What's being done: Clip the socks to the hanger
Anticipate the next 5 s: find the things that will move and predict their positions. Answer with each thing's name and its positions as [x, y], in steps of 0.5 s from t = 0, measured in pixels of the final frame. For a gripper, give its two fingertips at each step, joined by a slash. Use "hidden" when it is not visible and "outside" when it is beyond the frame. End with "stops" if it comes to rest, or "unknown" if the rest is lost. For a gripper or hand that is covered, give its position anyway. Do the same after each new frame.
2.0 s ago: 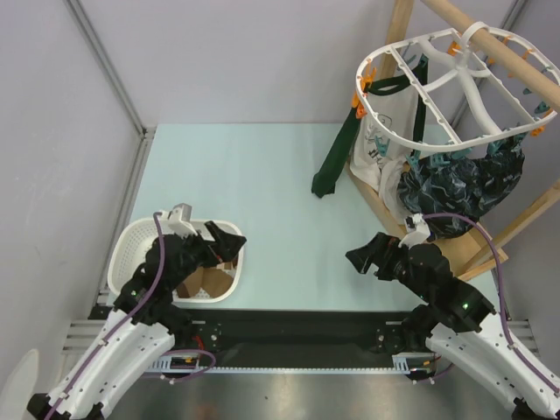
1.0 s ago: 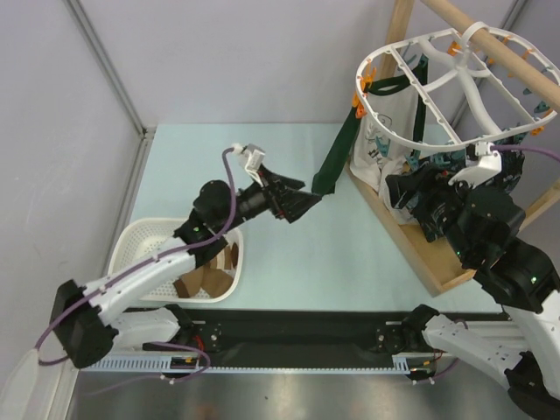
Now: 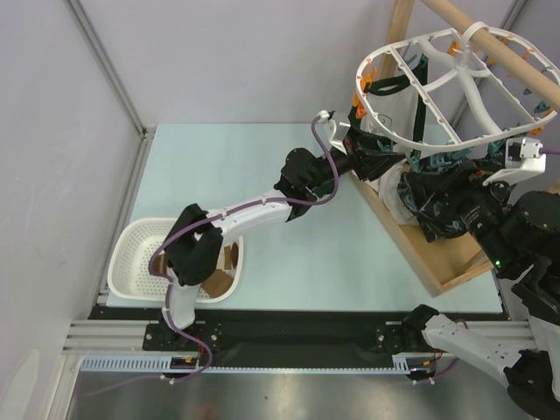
robot's left gripper: [397, 141]/[404, 154] [401, 146]/[402, 149] [388, 154]/[391, 158] [390, 147]/[396, 156] [394, 153]/[396, 156] [389, 157]/[391, 160] [384, 157]/[386, 160] [383, 157]/[385, 159] [336, 162]/[352, 177] [214, 225]/[238, 219] [197, 257]/[211, 246]
robot's right gripper: [407, 171]/[437, 174] [389, 170]/[417, 172] [372, 161]/[392, 163] [376, 159]/[397, 161] [378, 156]/[397, 158] [378, 151]/[399, 153] [365, 148]/[389, 149] [376, 145]/[383, 145] [391, 144]/[393, 144] [391, 148]/[394, 148] [391, 149]/[393, 149]

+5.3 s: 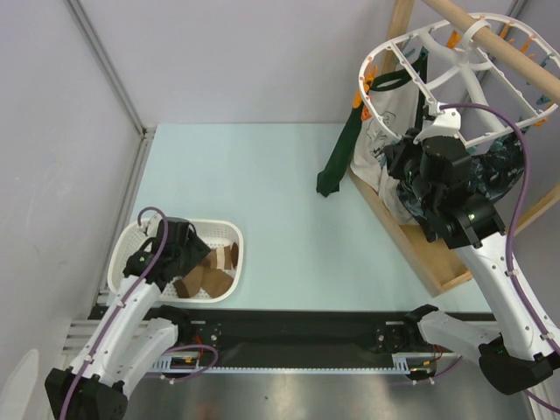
robot's left gripper: [193, 264]/[207, 249] [193, 267]/[204, 248] [198, 267]/[206, 251] [200, 250]/[200, 250] [220, 244]/[220, 244] [187, 246]/[198, 232] [183, 257]/[192, 243] [189, 263]/[194, 251] [190, 252]/[190, 252] [190, 221]/[190, 221] [184, 226]/[201, 212]

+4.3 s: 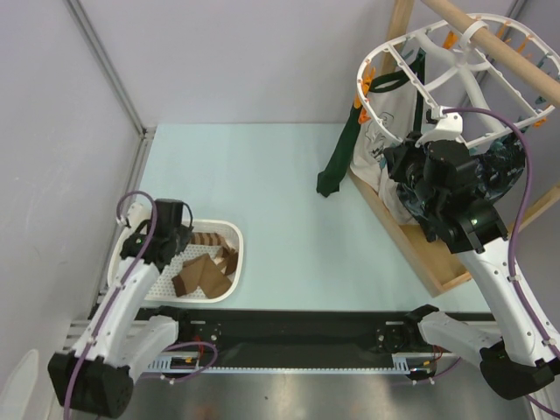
brown striped sock: [212, 248] [209, 250] [207, 252] [207, 251] [207, 249] [217, 234] [250, 201] [325, 208] [342, 200] [347, 197] [348, 197]
white round clip hanger: [459, 80] [459, 79] [459, 79] [458, 79] [458, 79] [456, 79] [453, 79] [444, 80] [440, 79] stops
robot's left gripper: [185, 235]/[185, 235] [200, 212]/[200, 212] [168, 249]/[182, 228] [171, 260]/[179, 242] [172, 250]/[174, 244] [172, 233]/[172, 233] [262, 179]/[262, 179] [334, 180]/[334, 180] [353, 179]/[353, 179] [357, 180]/[357, 180] [361, 174]/[361, 174]
robot's right gripper: [390, 151]/[392, 151] [389, 151]/[391, 152] [388, 152]/[390, 152] [388, 152]/[391, 152] [388, 152]/[390, 153] [386, 153]/[388, 153] [380, 155]/[383, 155] [374, 154]/[376, 154] stops

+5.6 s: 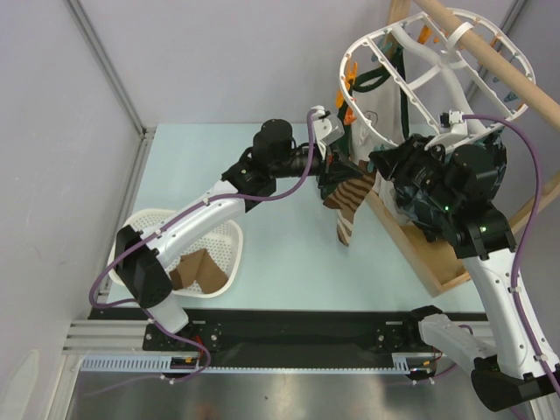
brown striped sock: [349, 198] [357, 184] [365, 174] [365, 209] [369, 188] [363, 197] [364, 192] [368, 200] [366, 207] [364, 204] [369, 200]
white round clip hanger: [437, 77] [447, 80] [457, 83] [457, 83] [457, 83] [454, 84] [448, 87] [441, 84] [442, 82] [446, 82] [448, 83]
robot's left gripper: [363, 173]/[363, 173] [356, 157]/[368, 183] [334, 127]/[342, 135] [353, 131]/[361, 140] [370, 125]/[379, 137] [374, 131]/[378, 135] [367, 144]/[370, 148] [361, 146]/[365, 150] [351, 138]/[357, 142] [350, 138]/[355, 141] [345, 142]/[363, 155]
robot's right gripper: [372, 154]/[380, 154] [368, 162]/[388, 163] [387, 168]/[410, 171] [391, 170]/[413, 172] [392, 172]/[415, 173] [383, 171]/[403, 172] [371, 154]/[378, 156] [367, 140]/[375, 145] [355, 127]/[367, 135] [362, 130]/[376, 140] [386, 140]/[406, 147]

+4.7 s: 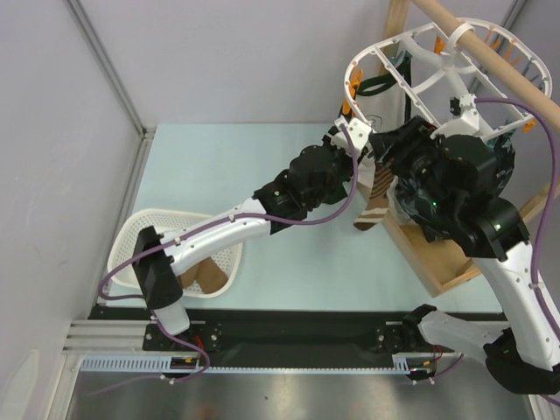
brown striped sock: [376, 194] [364, 203] [378, 180] [367, 189] [363, 196] [365, 199] [367, 200] [359, 196] [365, 198] stops
robot's left gripper: [349, 139]/[361, 147] [350, 155]/[360, 163] [392, 191]/[403, 208] [398, 168]/[416, 187] [399, 156]/[416, 174] [408, 151]/[420, 165] [415, 161]/[418, 164] [408, 160]/[410, 164] [407, 163]/[410, 167] [405, 163]/[408, 167] [402, 164]/[406, 169]
robot's right gripper: [373, 135]/[391, 144] [390, 147]/[411, 152] [414, 150]/[439, 154] [424, 156]/[449, 158] [420, 156]/[445, 159] [412, 159]/[437, 160] [406, 165]/[424, 165] [394, 163]/[414, 163] [389, 159]/[409, 160] [389, 158]/[403, 158] [396, 154]/[396, 154]

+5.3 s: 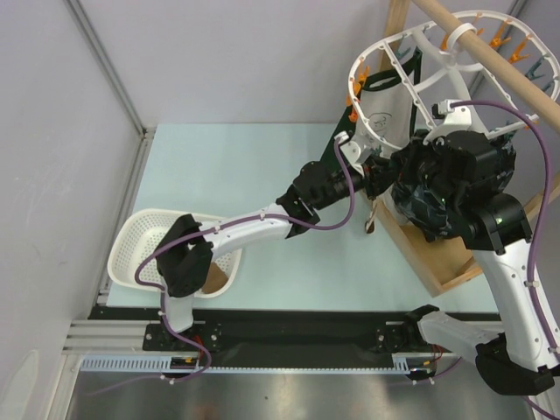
brown striped sock: [374, 196] [364, 196] [369, 196] [371, 198] [372, 198] [371, 197] [371, 191] [370, 184] stops
robot's left gripper: [402, 164]/[407, 170] [404, 166]/[411, 177] [407, 168]/[408, 169] [409, 169]/[410, 171] [409, 169]/[410, 171] [410, 169]/[411, 171] [397, 170]/[408, 184] [285, 152]/[297, 158] [182, 226]/[207, 208] [186, 276]/[200, 252] [193, 237]/[193, 237]
robot's right gripper: [397, 154]/[397, 154] [399, 153]/[399, 153] [402, 152]/[402, 152] [399, 156]/[420, 159] [404, 157]/[423, 162] [399, 155]/[415, 160] [408, 154]/[410, 155] [409, 155]/[413, 156] [406, 156]/[410, 156] stops

